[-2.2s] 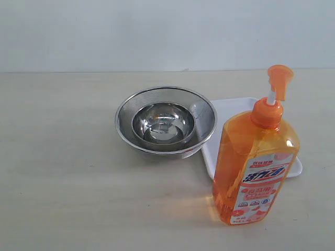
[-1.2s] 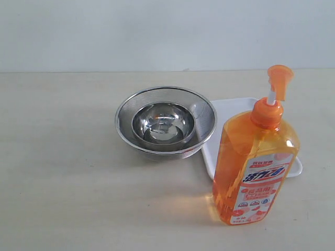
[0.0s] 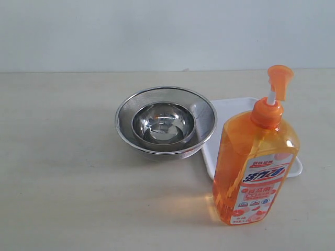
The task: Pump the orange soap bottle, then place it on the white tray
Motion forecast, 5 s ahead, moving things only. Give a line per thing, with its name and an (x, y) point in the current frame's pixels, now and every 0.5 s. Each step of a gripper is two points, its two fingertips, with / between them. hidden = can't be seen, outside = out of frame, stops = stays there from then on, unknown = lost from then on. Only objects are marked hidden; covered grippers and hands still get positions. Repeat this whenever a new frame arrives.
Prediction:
robot's left gripper: outside outside outside outside outside (123, 37)/(123, 39) (169, 83)/(177, 116) (196, 110)/(209, 149) (207, 121)/(221, 157) (228, 129)/(241, 167) (247, 132)/(262, 173)

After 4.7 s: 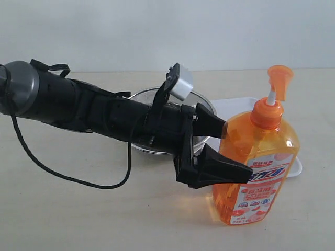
orange soap pump bottle: (255, 157) (255, 157) (256, 157) (257, 159) (260, 161) (255, 155) (238, 138) (156, 92) (50, 44) (11, 47) (43, 71)
robot's left gripper: (236, 134)/(251, 174) (251, 139)/(266, 179) (258, 142)/(271, 181) (260, 145)/(273, 182) (265, 147)/(277, 178) (268, 153)/(276, 184) (257, 133)/(268, 170) (162, 68)/(175, 102) (33, 17)/(68, 41) outside/(17, 20) (39, 54)/(66, 56)

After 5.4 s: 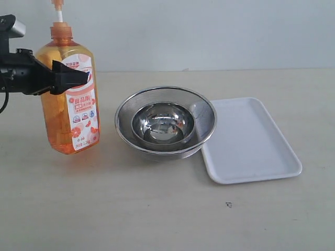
orange soap pump bottle: (69, 90) (70, 87) (75, 87) (77, 91) (80, 94) (76, 99) (73, 104) (57, 104) (56, 101) (56, 95) (62, 91)
robot's left gripper: (63, 74)/(85, 77) (67, 71)/(88, 77) (72, 70)/(92, 80) (74, 70)/(95, 78) (78, 77)/(97, 88) (75, 83)/(93, 95) (75, 85)/(92, 97) (51, 90)/(75, 98) (38, 85)/(68, 91) (37, 81)/(68, 83) (69, 71)/(99, 91)

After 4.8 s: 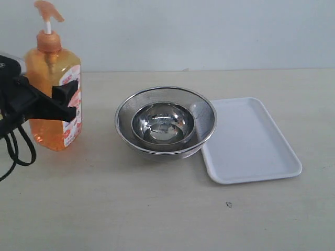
orange soap pump bottle: (53, 90) (73, 91) (74, 96) (74, 101) (76, 105) (79, 107) (79, 104) (79, 104) (84, 108) (86, 107) (87, 106)
robot's left gripper: (44, 73)/(77, 84) (63, 72)/(95, 91) (66, 78)/(100, 94) (62, 83)/(95, 101) (71, 86)/(101, 107) (70, 86)/(99, 109) (72, 83)/(101, 106) (71, 84)/(101, 106) (74, 84)/(103, 107) (78, 85)/(105, 109) (79, 84)/(105, 109)
robot's right gripper: outside outside outside outside (325, 45)/(326, 45) (189, 25)/(190, 25) (123, 55)/(123, 55) (119, 63)/(120, 63) outside (121, 27)/(121, 27) (141, 29)/(141, 28)

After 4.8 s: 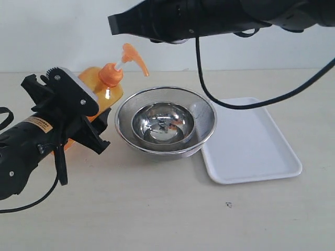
orange soap pump bottle: (87, 107) (88, 105) (89, 104) (90, 103) (90, 103) (90, 104) (89, 106) (89, 109) (84, 111) (81, 112) (80, 112)
robot's left gripper: (79, 84)/(105, 109) (83, 81)/(109, 105) (84, 80)/(110, 105) (84, 80)/(110, 105) (84, 80)/(110, 105) (84, 80)/(110, 105) (84, 81)/(110, 105) (86, 84)/(111, 109) (83, 87)/(109, 111) (80, 87)/(106, 111) (80, 87)/(106, 111)
robot's right gripper: (137, 24)/(137, 24) (139, 48)/(139, 48) (139, 28)/(139, 28) (124, 82)/(124, 82) (150, 69)/(150, 69) (137, 2)/(138, 2) (136, 29)/(136, 29) (134, 47)/(134, 47) (123, 54)/(123, 54) (122, 58)/(123, 58) (122, 61)/(122, 61)

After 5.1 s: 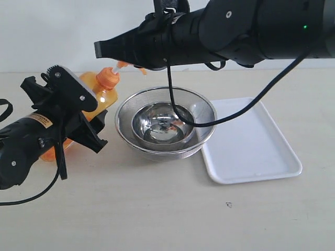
orange soap pump bottle: (80, 112) (80, 111) (91, 105) (91, 105) (90, 106) (89, 107) (87, 109) stops
robot's left gripper: (80, 87)/(106, 110) (79, 86)/(105, 110) (89, 81)/(115, 106) (89, 81)/(114, 106) (88, 82)/(114, 106) (89, 82)/(114, 106) (90, 85)/(115, 109) (85, 85)/(111, 109) (83, 85)/(109, 109) (90, 82)/(116, 106) (87, 82)/(114, 105)
robot's right gripper: (120, 62)/(120, 62) (117, 58)/(117, 58) (128, 44)/(128, 44) (144, 27)/(144, 27) (143, 58)/(143, 58) (145, 36)/(145, 36) (127, 50)/(127, 50) (126, 61)/(126, 61) (120, 64)/(120, 64) (117, 71)/(118, 71) (179, 9)/(179, 9)

